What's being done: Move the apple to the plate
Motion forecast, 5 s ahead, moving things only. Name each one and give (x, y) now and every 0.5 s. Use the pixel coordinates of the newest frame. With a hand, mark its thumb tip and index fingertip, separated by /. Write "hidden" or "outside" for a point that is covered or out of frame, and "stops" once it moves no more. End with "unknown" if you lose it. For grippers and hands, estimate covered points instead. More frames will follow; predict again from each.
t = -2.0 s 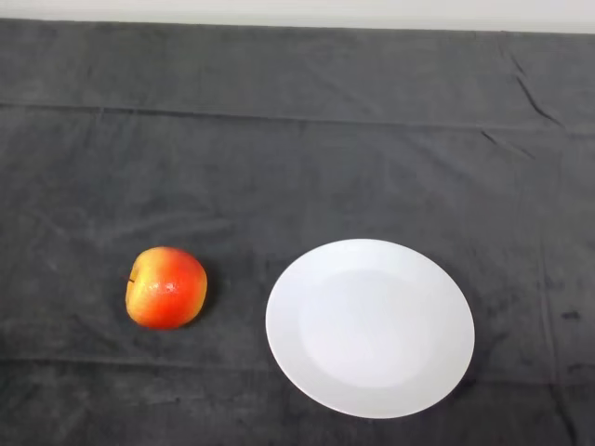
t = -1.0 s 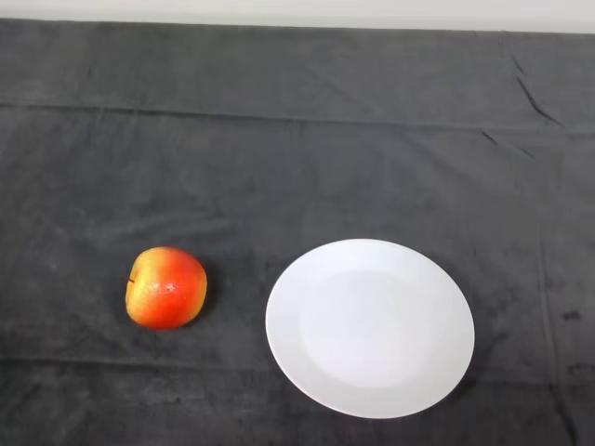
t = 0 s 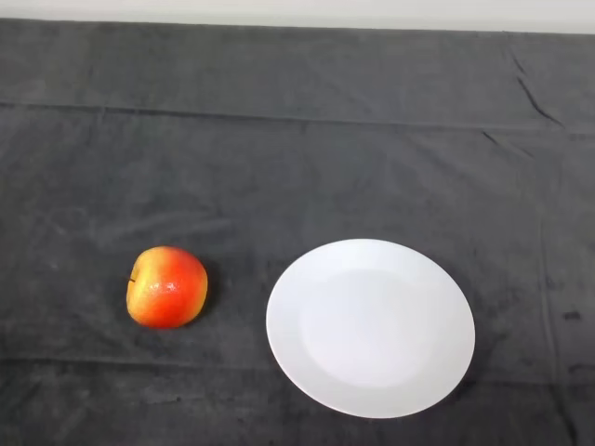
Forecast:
red-yellow apple: (165, 288) (173, 284) (163, 291) (163, 291) (163, 291) (163, 291) (163, 291) (166, 287) (179, 261) (228, 256) (297, 245)
black robot hand: outside outside (202, 242)/(13, 25) (230, 281)/(75, 81) (244, 296)/(116, 103) (235, 319)/(117, 141) (242, 334)/(133, 166) (233, 299)/(213, 236) (249, 281)/(233, 224) (292, 282)/(288, 223) (361, 279)/(364, 217)

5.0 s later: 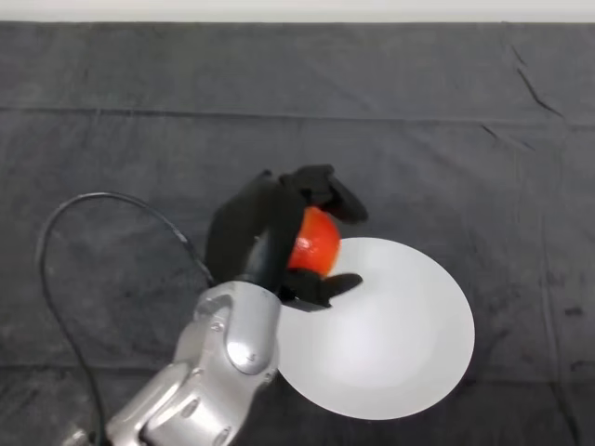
red-yellow apple: (297, 245) (351, 293) (377, 306) (372, 314) (370, 307) (365, 312) (369, 310) (373, 309) (361, 316) (371, 313) (370, 313)
black robot hand: (361, 279)/(364, 217) (409, 333)/(420, 275) (432, 351)/(448, 293) (432, 379)/(439, 217) (400, 340)/(385, 141) (357, 243)/(275, 15) (271, 196)/(108, 0) (147, 186)/(0, 28) (28, 193)/(0, 56) outside outside

